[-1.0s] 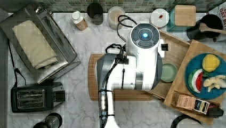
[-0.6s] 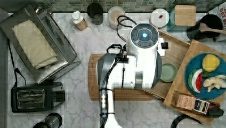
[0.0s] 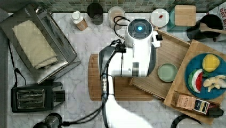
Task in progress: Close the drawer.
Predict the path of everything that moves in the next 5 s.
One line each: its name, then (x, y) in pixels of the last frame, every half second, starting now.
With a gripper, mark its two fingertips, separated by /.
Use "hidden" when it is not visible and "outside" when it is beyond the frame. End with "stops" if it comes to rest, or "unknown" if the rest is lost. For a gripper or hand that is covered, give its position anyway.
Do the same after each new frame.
wooden drawer with black handle: (163, 65) (163, 65) (163, 65) (163, 65) (163, 65) (163, 65) (165, 65) (169, 67) (177, 71) (189, 77) (194, 79)
small green bowl: (167, 72) (167, 72) (167, 72) (167, 72) (167, 72) (167, 72) (169, 73) (173, 75) (176, 76) hidden hidden
gripper: (135, 54)/(133, 52) (129, 50)/(126, 48) (123, 44)/(121, 43) (124, 43)/(122, 41) (126, 42)/(123, 41) (128, 49)/(125, 47) (132, 53)/(129, 52) (135, 55)/(133, 53) (145, 59)/(142, 58) (159, 65)/(156, 64) (166, 68)/(163, 67)

